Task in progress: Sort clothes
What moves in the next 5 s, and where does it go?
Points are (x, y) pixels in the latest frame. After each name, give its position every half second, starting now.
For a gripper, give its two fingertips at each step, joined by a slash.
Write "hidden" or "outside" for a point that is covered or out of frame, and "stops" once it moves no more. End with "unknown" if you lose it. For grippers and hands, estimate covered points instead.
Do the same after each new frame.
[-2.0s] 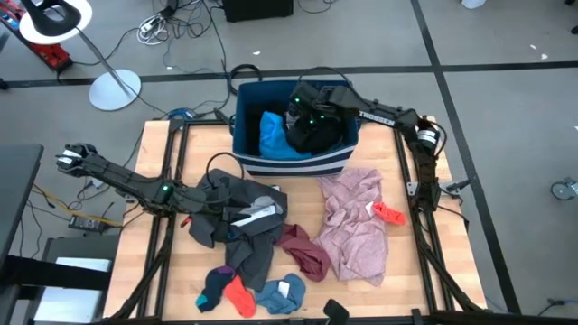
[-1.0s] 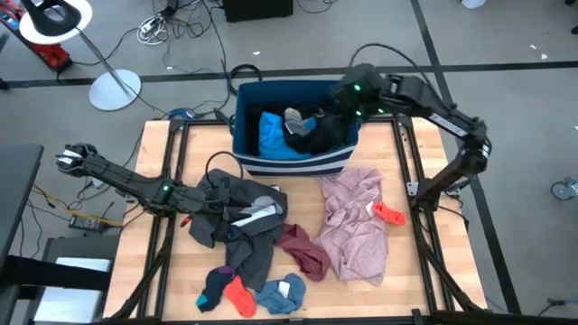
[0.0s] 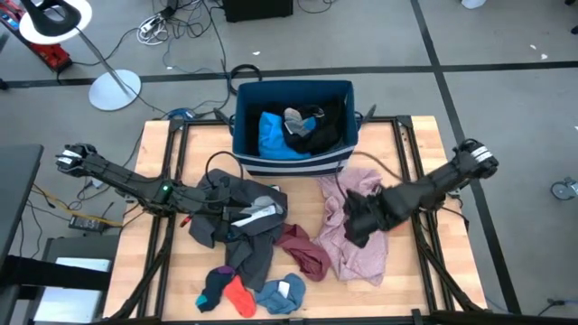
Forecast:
pink shirt: (353, 227) (352, 227) (352, 227) (350, 226) (348, 225) (346, 222) (342, 190) (333, 145) (328, 140) (323, 147) (319, 152)
orange sock with white tag: (387, 213) hidden hidden hidden hidden (385, 214) (382, 211) (372, 200) (369, 197) stops
robot's right gripper: (356, 221)/(363, 210) (356, 238)/(361, 228) (352, 235)/(354, 233) (353, 231)/(353, 231) (355, 216)/(355, 216) (351, 189)/(352, 188) (346, 147)/(346, 146) (339, 77)/(340, 77) (316, 22)/(316, 22) (288, 74)/(288, 73) (306, 116)/(307, 114)

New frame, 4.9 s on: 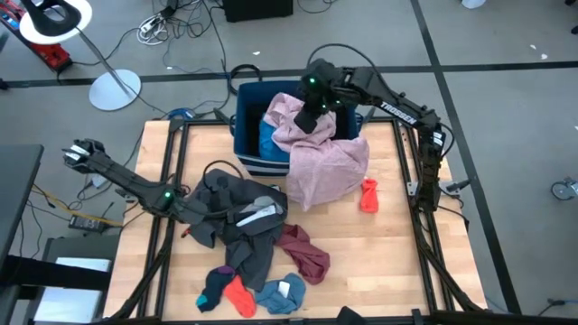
robot's right gripper: (304, 111)/(305, 111) (309, 119)/(313, 113) (327, 107)/(335, 98) (356, 145)/(363, 134) (372, 183)/(380, 174) (355, 187)/(361, 180) (344, 183)/(351, 177) (339, 179)/(339, 179) (330, 177)/(330, 177) (321, 154)/(321, 154) (305, 96)/(305, 96)

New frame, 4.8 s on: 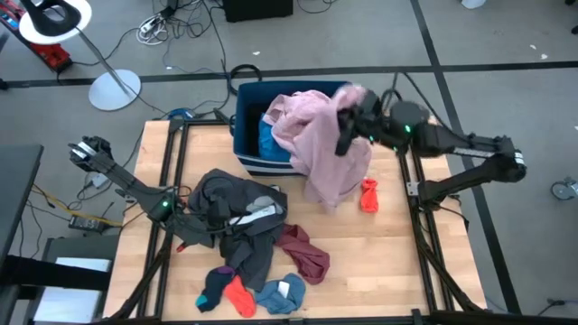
pink shirt: (324, 142) (321, 144) (321, 150) (321, 149) (321, 149) (320, 149) (320, 149) (320, 149) (318, 147) (316, 144) (308, 141)
robot's right gripper: (323, 110)/(323, 110) (276, 95)/(276, 95) (285, 122)/(285, 122) (292, 115)/(295, 111) (324, 119)/(331, 111) (361, 153)/(367, 145) (362, 179)/(368, 172) (348, 176)/(355, 169) (345, 175)/(345, 175) (331, 171)/(331, 171) (313, 144)/(313, 144)

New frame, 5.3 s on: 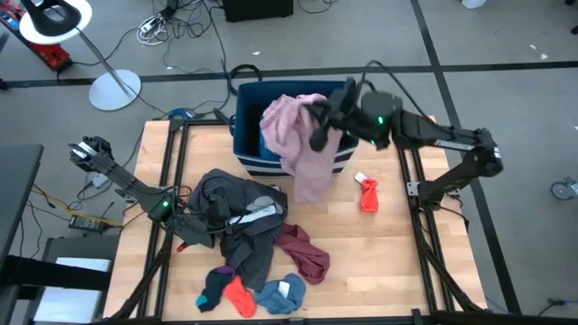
pink shirt: (303, 140) (290, 104) (295, 79) (296, 107) (296, 127) (295, 133) (296, 131) stops
robot's right gripper: (302, 103)/(302, 103) (284, 40)/(284, 40) (299, 5)/(299, 5) (303, 97)/(303, 97) (293, 127)/(293, 127) (295, 145)/(295, 145) (292, 137)/(296, 134) (308, 127)/(315, 120) (344, 144)/(351, 134) (374, 178)/(383, 169) (371, 196)/(381, 190)

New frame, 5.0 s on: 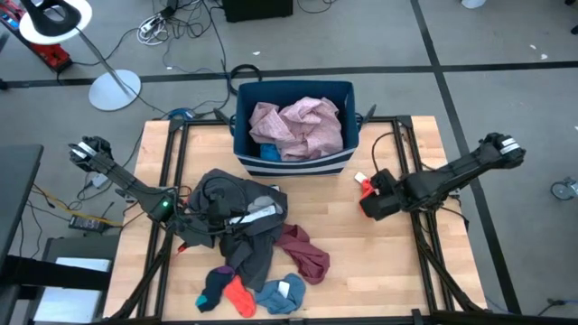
orange sock with white tag: (368, 194) (367, 194) (363, 192) (347, 182) (333, 172) (320, 160) (308, 149) (303, 144) stops
robot's left gripper: (250, 214)/(253, 223) (250, 214)/(253, 223) (250, 214)/(253, 223) (250, 214)/(253, 223) (250, 212)/(253, 222) (250, 212)/(253, 221) (249, 212)/(252, 221) (248, 208)/(251, 217) (247, 208)/(250, 217) (234, 200)/(239, 209) (226, 187)/(231, 195)
robot's right gripper: (371, 196)/(381, 190) (367, 208)/(375, 203) (367, 209)/(367, 208) (358, 197)/(358, 197) (340, 162)/(340, 162) (322, 117)/(323, 116) (308, 120)/(314, 115) (338, 140)/(346, 131) (357, 190)/(364, 181) (344, 225)/(350, 218) (340, 230)/(346, 222)

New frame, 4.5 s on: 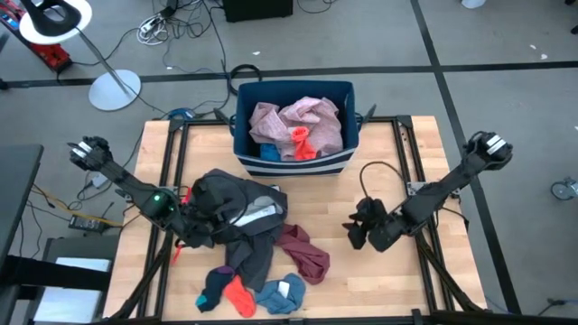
dark gray shorts: (242, 223) (242, 223) (242, 225) (241, 227) (242, 232) (250, 232) (265, 222) (283, 191) (296, 147) (297, 91) (309, 107)
maroon garment: (303, 253) (303, 253) (304, 254) (306, 255) (308, 260) (311, 265) (315, 265) (318, 256) (319, 248) stops
navy sock with white tag: hidden hidden hidden (273, 203) (275, 206) (282, 208) hidden hidden (310, 194) stops
robot's left gripper: (234, 200)/(239, 209) (226, 187)/(231, 195) (228, 181)/(232, 188) (229, 189)/(232, 196) (237, 205)/(237, 205) (244, 201)/(244, 201) (255, 182)/(255, 182) (274, 160)/(274, 160) (278, 90)/(278, 90) (283, 34)/(283, 34) (293, 69)/(293, 69)

